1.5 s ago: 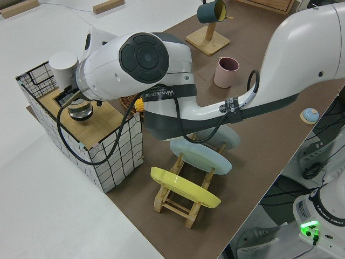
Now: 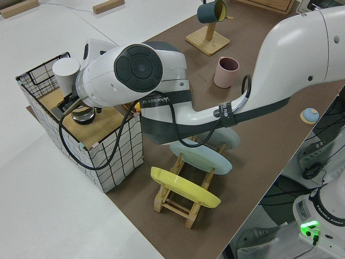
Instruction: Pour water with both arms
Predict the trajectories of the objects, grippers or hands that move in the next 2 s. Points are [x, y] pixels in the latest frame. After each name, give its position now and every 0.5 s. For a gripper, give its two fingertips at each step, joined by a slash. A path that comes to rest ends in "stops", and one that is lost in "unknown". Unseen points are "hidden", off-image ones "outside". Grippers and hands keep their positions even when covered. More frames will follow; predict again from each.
robot's left gripper: [86, 87]/[59, 108] [93, 94]/[67, 114] [105, 91]/[79, 113] [131, 72]/[103, 92] [170, 48]/[146, 66]

